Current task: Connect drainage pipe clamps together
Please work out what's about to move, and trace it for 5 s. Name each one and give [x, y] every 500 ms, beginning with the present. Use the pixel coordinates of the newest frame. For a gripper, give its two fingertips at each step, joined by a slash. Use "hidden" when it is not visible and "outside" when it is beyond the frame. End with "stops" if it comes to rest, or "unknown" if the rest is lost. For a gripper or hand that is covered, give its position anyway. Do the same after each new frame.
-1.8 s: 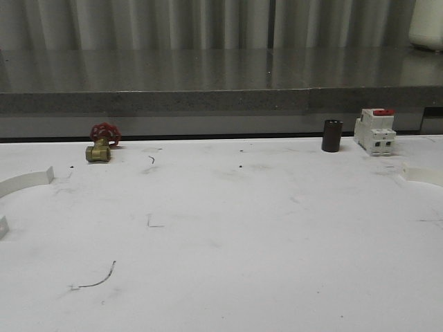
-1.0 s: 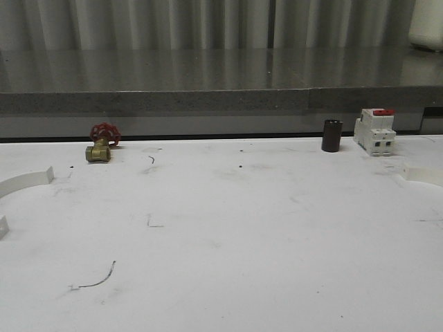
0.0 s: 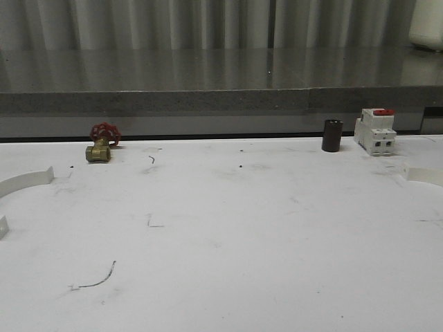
white half-ring pipe clamp: [15, 201] [15, 201] [15, 201] [15, 201] [15, 201] [15, 201] [18, 198] [81, 144] [136, 149] [181, 175] [226, 201]
robot's left gripper: outside outside outside outside outside outside/[1, 209] outside [48, 145]/[59, 146] [151, 130]/[162, 131] [193, 189]/[205, 189] [197, 207]/[209, 207]

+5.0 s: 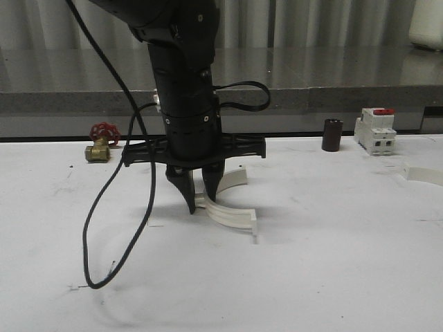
robot's left gripper: [197, 207]/[209, 207] [193, 207]/[216, 206] [190, 110]/[221, 113] outside outside outside stops

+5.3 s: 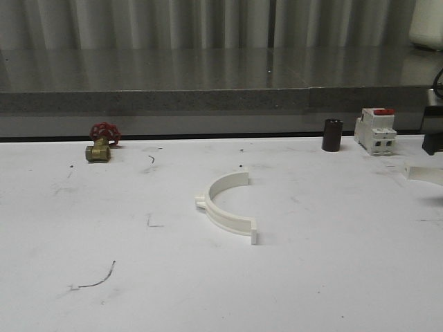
white half-ring pipe clamp: [441, 192] [438, 175] [410, 98] [359, 59] [335, 108] [311, 157] [291, 192] [283, 199] [281, 200] stops
robot's right gripper: outside outside [434, 85]/outside [389, 51]/[407, 51] [374, 85]/[393, 85] [328, 160]/[345, 160] [304, 196]/[321, 197] [297, 199]/[314, 200] [294, 201]/[312, 202] stops

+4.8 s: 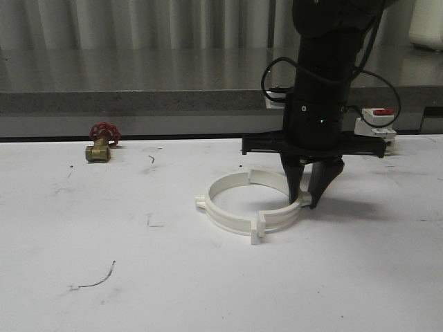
robot's right gripper: [294, 203]/[311, 204] [293, 203]/[310, 204] [292, 203]/[309, 204] [281, 201]/[310, 202] [305, 81]/[334, 79] outside outside outside stops

